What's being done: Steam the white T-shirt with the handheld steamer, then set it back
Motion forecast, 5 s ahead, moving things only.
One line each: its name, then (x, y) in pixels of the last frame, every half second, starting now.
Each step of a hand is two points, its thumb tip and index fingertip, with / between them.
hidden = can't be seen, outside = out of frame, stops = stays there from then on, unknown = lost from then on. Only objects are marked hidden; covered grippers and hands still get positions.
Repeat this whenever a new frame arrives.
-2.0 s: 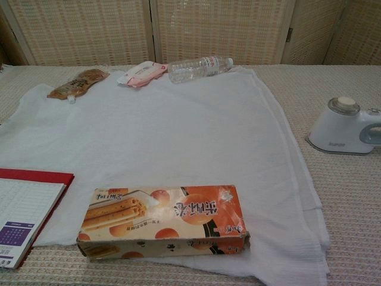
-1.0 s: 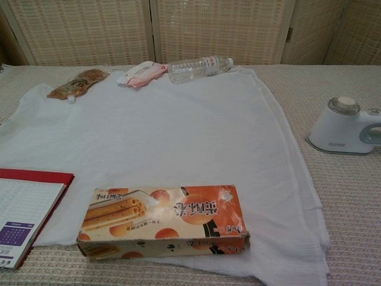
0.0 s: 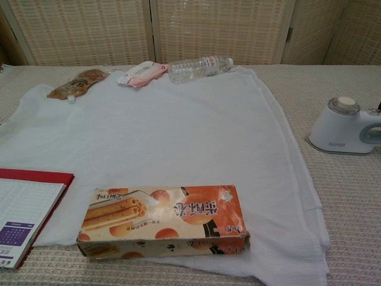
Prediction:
white handheld steamer: (354, 127) (353, 128) (352, 127) (342, 111) (306, 72) (282, 76) (254, 99) (225, 121) (246, 122) (277, 104) (239, 102)
left robot hand: outside outside outside outside (91, 121)/(109, 104) (121, 138)/(132, 125) (123, 155)/(137, 133) (123, 164)/(139, 138) (121, 167)/(137, 141) stops
right robot hand: (380, 135)/(379, 110) (371, 134)/(373, 109) (368, 132)/(371, 107) (352, 117)/(357, 91) (314, 79)/(317, 48) (287, 82)/(289, 53) (258, 103)/(259, 77) (230, 122)/(228, 100) (251, 124)/(249, 100) (281, 107)/(282, 83) (244, 105)/(245, 82)

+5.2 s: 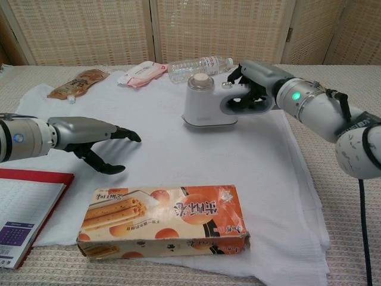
white handheld steamer: (224, 101) (248, 104) (273, 94) (236, 107) (227, 129) (259, 151) (306, 128) (341, 112) (354, 118) stops
left robot hand: (124, 168)/(140, 141) (123, 169)/(139, 142) (123, 168)/(139, 141) (123, 166)/(139, 139) (123, 167)/(139, 140) (124, 168)/(140, 141) (126, 153)/(141, 127) (118, 129)/(131, 102) (100, 110)/(113, 83) (74, 94)/(83, 67) outside
right robot hand: (229, 104)/(230, 82) (252, 107)/(254, 86) (277, 97)/(279, 76) (241, 108)/(242, 87) (235, 131)/(232, 107) (267, 153)/(261, 127) (317, 133)/(313, 106) (354, 117)/(354, 92) (372, 116)/(371, 89) (380, 105)/(375, 72) outside

